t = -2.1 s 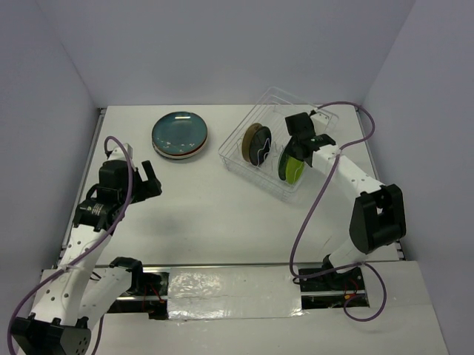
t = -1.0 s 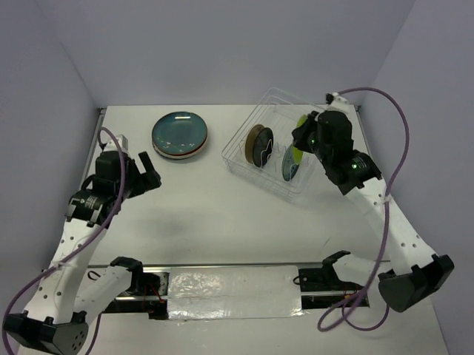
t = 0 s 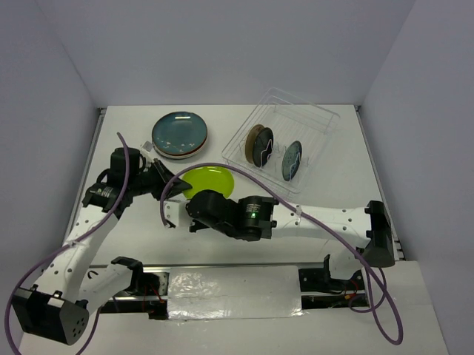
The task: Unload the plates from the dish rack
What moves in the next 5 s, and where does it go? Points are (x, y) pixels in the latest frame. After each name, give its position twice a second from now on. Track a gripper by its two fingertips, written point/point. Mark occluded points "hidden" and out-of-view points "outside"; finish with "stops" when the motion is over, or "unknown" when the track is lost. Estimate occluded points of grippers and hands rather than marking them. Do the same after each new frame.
lime green plate: (207, 183) (196, 192) (192, 197) (191, 199) (191, 199) (191, 199) (191, 199) (191, 199) (191, 199) (191, 199) hidden
blue patterned plate: (292, 160) (292, 160) (292, 160) (292, 160) (290, 158) hidden (207, 193) (193, 196) (185, 199) (190, 200) (191, 199)
robot's left gripper: (190, 187)/(190, 187) (176, 200)/(176, 200) (168, 212)/(183, 197) (151, 198)/(170, 186) (147, 205)/(168, 194) (154, 179)/(173, 165) (167, 191)/(181, 178) (175, 193)/(175, 193) (172, 198)/(172, 198) (166, 208)/(182, 194) (150, 192)/(171, 180)
robot's right gripper: (203, 203)/(203, 202) (225, 198)/(241, 172) (269, 155)/(294, 160) (281, 151)/(291, 155) (285, 147)/(287, 147) (239, 160)/(240, 160) (204, 209)/(204, 207) (190, 221)/(192, 193) (217, 215)/(232, 186) (237, 175)/(263, 166) (248, 145)/(267, 155)

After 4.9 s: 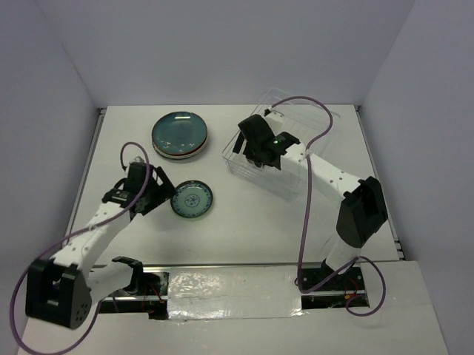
black plate: (263, 147) (263, 147) (263, 146) (264, 143) hidden (197, 189) (187, 195) (189, 199) stops
robot's left gripper: (156, 204)/(175, 191) (136, 185)/(161, 177) (138, 188)/(163, 181) (137, 189)/(162, 181) (154, 176)/(172, 161) (175, 191)/(181, 183) (172, 197)/(173, 196) (171, 196)/(184, 186) (156, 195)/(177, 182) (134, 186)/(159, 179) (134, 192)/(160, 185)
robot's right gripper: (241, 148)/(264, 157) (258, 136)/(268, 143) (260, 139)/(261, 139) (258, 130)/(259, 131) (217, 175)/(218, 173) (192, 200)/(192, 199) (201, 220)/(211, 191) (216, 200)/(236, 174) (233, 154)/(258, 159) (238, 126)/(257, 138) (250, 135)/(251, 136)

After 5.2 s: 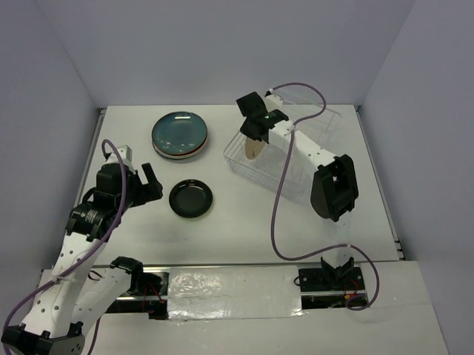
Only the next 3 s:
beige plate: (256, 140) hidden (190, 200) (190, 204) (192, 197) stops
robot's left gripper: (135, 191)/(160, 185) (106, 196)/(133, 182) (65, 220)/(84, 195) (66, 221)/(85, 197) (70, 216)/(90, 192) (91, 198)/(117, 181) (96, 190)/(126, 180)
robot's right gripper: (249, 132)/(250, 132) (210, 137)/(211, 136) (193, 216)/(193, 214) (190, 222)/(189, 212) (185, 221)/(188, 195) (209, 178)/(234, 162) (327, 169)/(358, 171)

